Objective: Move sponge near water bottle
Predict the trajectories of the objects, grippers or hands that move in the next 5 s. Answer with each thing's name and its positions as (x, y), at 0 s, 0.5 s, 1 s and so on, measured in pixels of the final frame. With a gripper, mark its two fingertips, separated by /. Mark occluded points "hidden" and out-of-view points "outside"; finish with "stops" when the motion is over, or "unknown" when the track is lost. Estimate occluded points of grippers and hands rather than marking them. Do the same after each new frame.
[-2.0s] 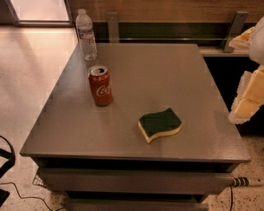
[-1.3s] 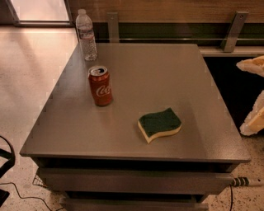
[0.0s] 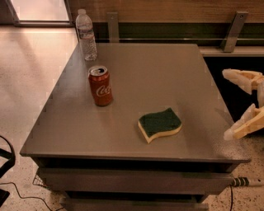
robot gripper: (224, 73)/(226, 136) (212, 83)/(208, 144) (199, 94)/(190, 151) (186, 96)/(177, 150) (180, 99)/(173, 152) (173, 105)/(166, 144) (169, 109)/(163, 138) (167, 111)/(162, 135) stops

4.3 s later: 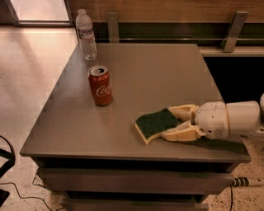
green and yellow sponge: (157, 125) (157, 125) (157, 125) (157, 125) (164, 116) (173, 102) (179, 88) (169, 73) (159, 58) (158, 48) (157, 39)
robot gripper: (167, 111)/(162, 135) (167, 111)/(162, 135) (167, 111)/(162, 135) (167, 111)/(161, 135) (174, 101)/(168, 126) (184, 87)/(178, 112) (190, 73)/(185, 96) (181, 59)/(174, 81) (173, 44)/(164, 65) (171, 37)/(162, 54) (169, 30)/(160, 42)

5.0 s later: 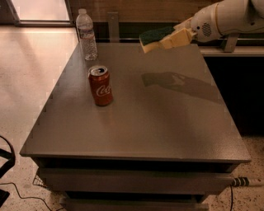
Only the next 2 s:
green and yellow sponge: (157, 39) (146, 41) (136, 44) (130, 49) (123, 53)
robot gripper: (169, 30)/(160, 42) (157, 34)/(148, 44) (145, 38)/(137, 46) (139, 42)/(131, 50) (132, 47)/(125, 55)

